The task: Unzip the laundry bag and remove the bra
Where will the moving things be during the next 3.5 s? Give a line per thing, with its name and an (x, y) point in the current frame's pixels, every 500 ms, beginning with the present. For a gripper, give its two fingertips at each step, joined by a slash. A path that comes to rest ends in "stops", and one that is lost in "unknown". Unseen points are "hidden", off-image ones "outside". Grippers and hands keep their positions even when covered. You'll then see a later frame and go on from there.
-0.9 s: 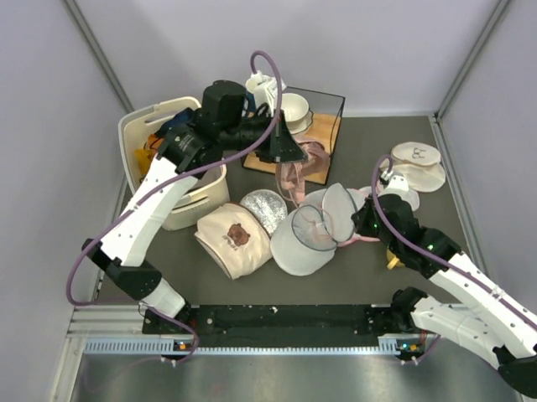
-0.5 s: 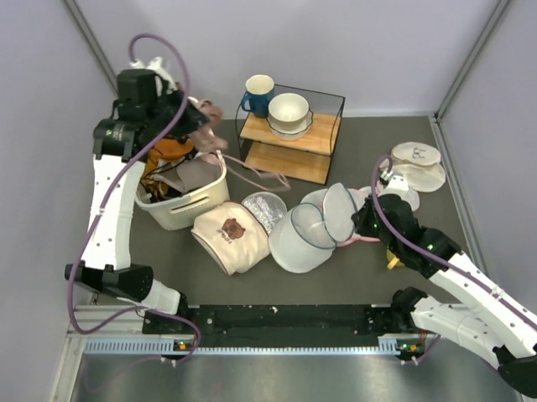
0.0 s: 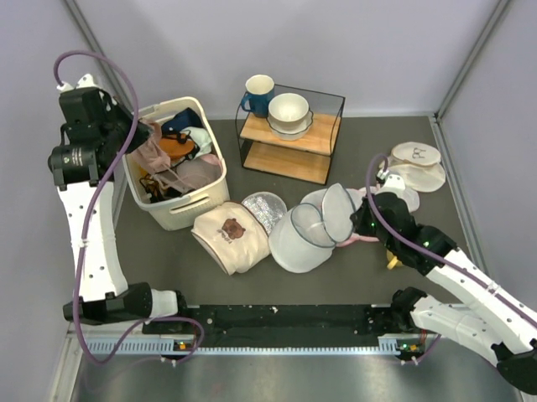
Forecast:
pink satin bra: (153, 153) (165, 166) (164, 184) (158, 181) stops
white mesh laundry bag with grey trim: (310, 230) (310, 230) (310, 230) (312, 217) (311, 221) (327, 229) (338, 236) (339, 236)
robot's left gripper: (149, 129)/(149, 129) (157, 138)/(157, 138) (176, 188)/(177, 187) (146, 155)/(173, 137) (145, 156)/(174, 140) (143, 155)/(172, 140) (156, 168)/(183, 154) (160, 180)/(186, 166)
robot's right gripper: (353, 216)/(353, 216) (351, 215)/(351, 215) (350, 215)/(350, 215) (355, 196)/(355, 196) (356, 204)/(356, 204) (348, 219)/(371, 219) (366, 186)/(401, 193) (377, 187)/(412, 197)

